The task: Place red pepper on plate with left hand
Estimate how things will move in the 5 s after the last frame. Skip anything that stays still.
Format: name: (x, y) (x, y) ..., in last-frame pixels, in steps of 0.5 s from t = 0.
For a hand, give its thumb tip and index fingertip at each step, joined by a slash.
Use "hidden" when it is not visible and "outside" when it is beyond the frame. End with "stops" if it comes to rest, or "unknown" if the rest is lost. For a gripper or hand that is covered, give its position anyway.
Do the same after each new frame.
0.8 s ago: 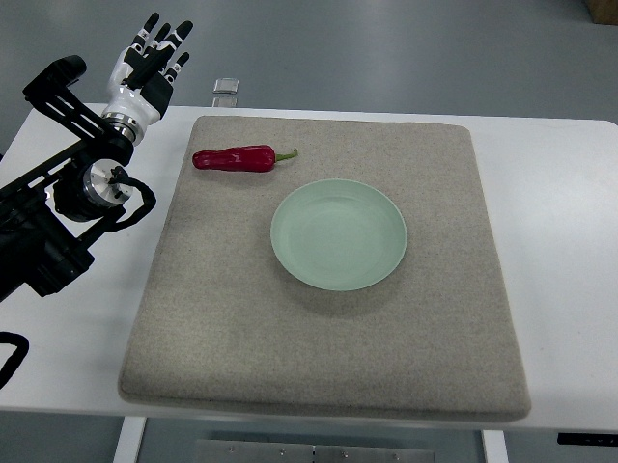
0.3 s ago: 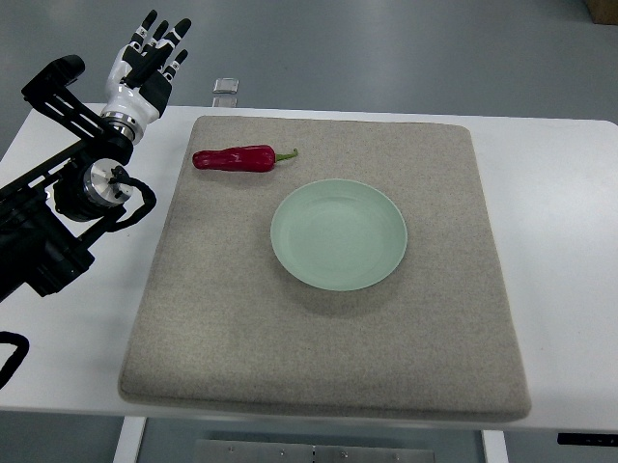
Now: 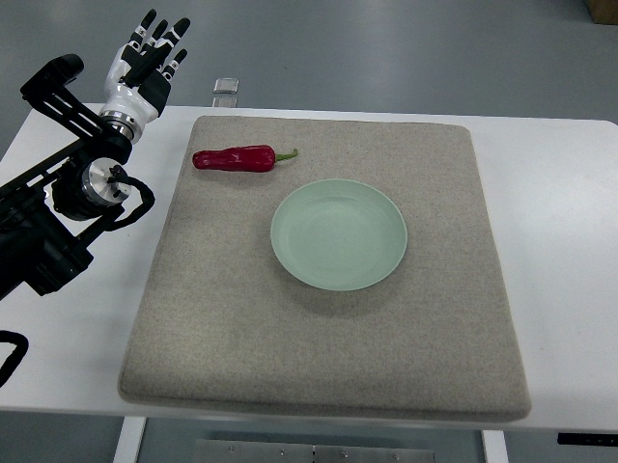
five-fingered robot hand: (186, 20)/(154, 12) (204, 29)/(169, 7) (222, 39)/(185, 3) (237, 70)/(204, 12) (240, 134)/(236, 57) (229, 164)/(243, 91) (229, 171)/(247, 117) (236, 173)/(254, 129) (242, 174)/(259, 134) (245, 175)/(260, 138) (245, 175)/(260, 144)

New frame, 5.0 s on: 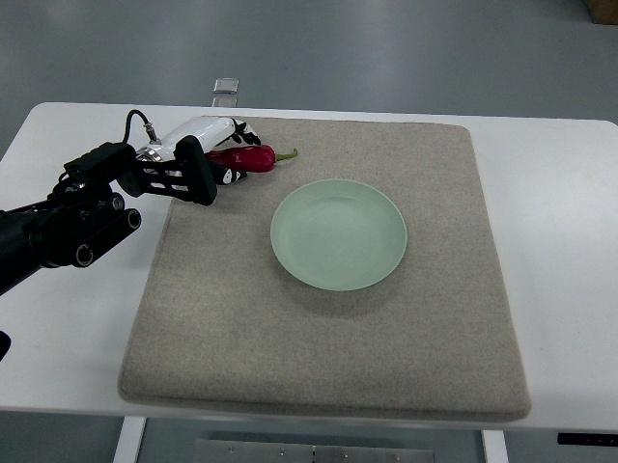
red pepper: (241, 159) (242, 160) (241, 162) (273, 145) (318, 170) (344, 202) (348, 211) (349, 215) stops
five-fingered robot hand: (245, 175)/(260, 144) (246, 177)/(261, 147) (247, 175)/(260, 149) (277, 158)/(289, 131) (316, 182)/(333, 159) (338, 213)/(359, 192) (326, 188)/(334, 159) (302, 135)/(289, 94) (278, 82)/(245, 28) (241, 61)/(200, 27) (207, 58)/(169, 50)

